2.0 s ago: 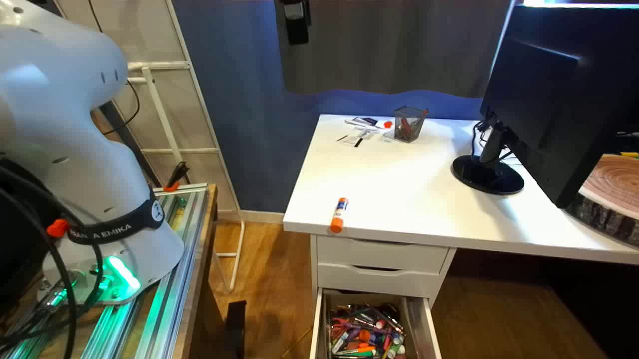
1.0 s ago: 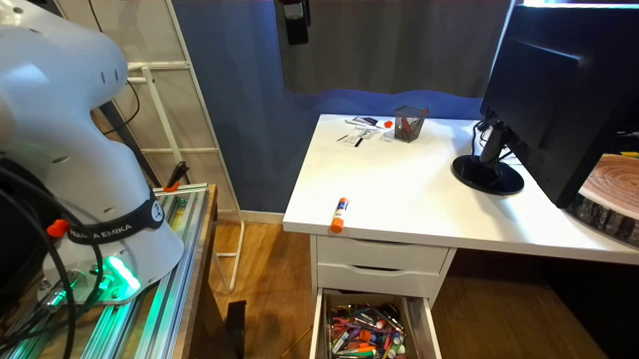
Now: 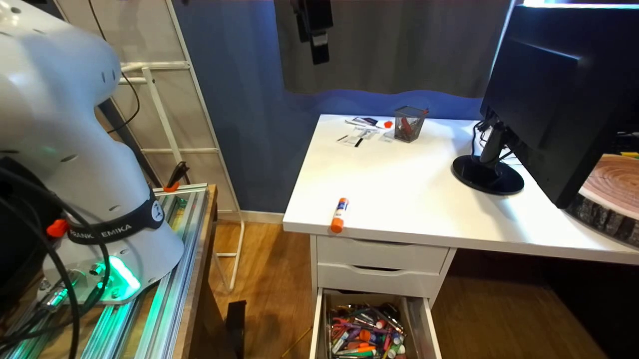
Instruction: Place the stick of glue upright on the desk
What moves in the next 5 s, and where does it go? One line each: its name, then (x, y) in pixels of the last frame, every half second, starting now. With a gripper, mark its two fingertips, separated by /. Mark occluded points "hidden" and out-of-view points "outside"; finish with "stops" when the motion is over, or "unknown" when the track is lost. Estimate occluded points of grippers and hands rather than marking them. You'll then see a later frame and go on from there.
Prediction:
gripper: (323, 63)/(310, 43) (351, 112)/(320, 90) (348, 148)/(314, 127) (348, 154)/(314, 133) (348, 152)/(313, 133) (344, 168)/(308, 152) (342, 170)/(305, 166) (343, 171)/(307, 169) (345, 177)/(308, 177) (352, 194)/(316, 193) (355, 204)/(321, 202)

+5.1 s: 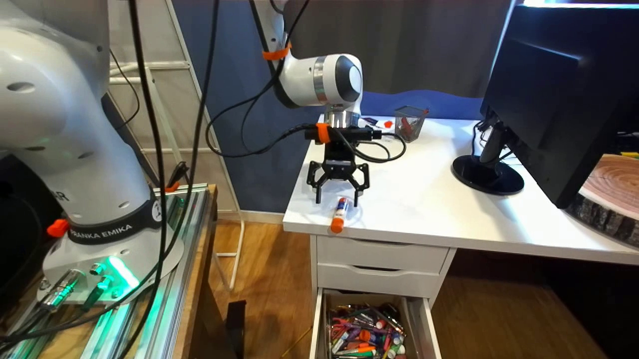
glue stick with orange cap: (339, 215) (340, 215) (345, 213) (355, 199) (365, 185) (374, 171) (380, 164) (379, 164) (378, 160) stops
gripper: (356, 206)/(322, 203) (360, 213)/(334, 210) (355, 214)/(344, 213) (362, 206)/(351, 206) (374, 180)/(363, 180) (383, 167)/(372, 165) (389, 159)/(379, 156) (388, 159)/(378, 157) (387, 156)/(376, 154) (388, 152)/(378, 149) (388, 151)/(378, 149)

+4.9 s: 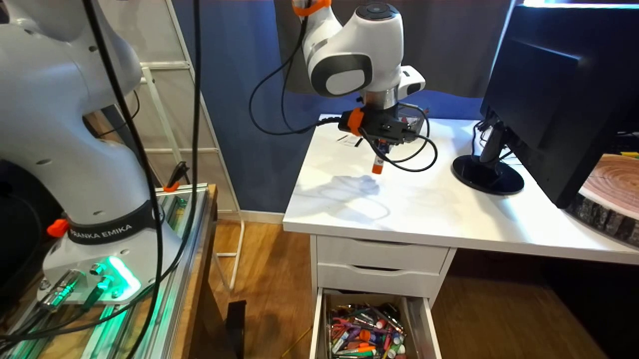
glue stick with orange cap: (380, 157) (381, 158) (381, 159) (384, 159) (392, 159) (395, 161) stops
gripper: (388, 151)/(378, 149) (389, 153)/(379, 151) (389, 153)/(379, 151) (392, 154)/(382, 152) (400, 153)/(390, 151) (402, 155)/(392, 153) (404, 157)/(394, 155) (412, 158)/(388, 152) (416, 159)/(386, 152) (418, 163)/(388, 156) (411, 167)/(380, 156)

